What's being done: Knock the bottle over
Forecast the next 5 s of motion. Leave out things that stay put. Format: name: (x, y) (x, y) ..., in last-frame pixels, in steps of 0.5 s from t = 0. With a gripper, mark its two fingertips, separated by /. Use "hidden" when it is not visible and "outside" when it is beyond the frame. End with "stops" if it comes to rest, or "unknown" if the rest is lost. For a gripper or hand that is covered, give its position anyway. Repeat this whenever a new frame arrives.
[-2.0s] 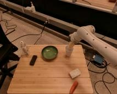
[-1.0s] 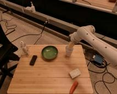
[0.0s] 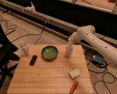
robot's right gripper: (69, 45)/(70, 39) (70, 43)/(70, 42) (62, 47)/(62, 47) (49, 52)/(49, 52) (39, 58)/(39, 57) (39, 58)/(39, 57) (28, 61)/(28, 60) (23, 59)/(23, 58) (21, 57)/(21, 56) (21, 57)/(20, 56) (22, 55)/(22, 54)

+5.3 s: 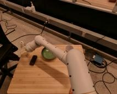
small clear bottle with white cap: (25, 49) (25, 48) (26, 48) (26, 47) (27, 47) (27, 47) (27, 47) (27, 47) (26, 48) (25, 50) (26, 53)
robot's right gripper: (22, 53)/(22, 53) (22, 51)/(22, 51) (24, 49)/(24, 48) (28, 46)/(28, 45) (30, 46)/(30, 45) (30, 45)/(30, 44) (32, 42)/(32, 42) (29, 41)/(29, 40) (26, 42)/(26, 41) (27, 44)/(27, 43) (27, 49)/(27, 48)

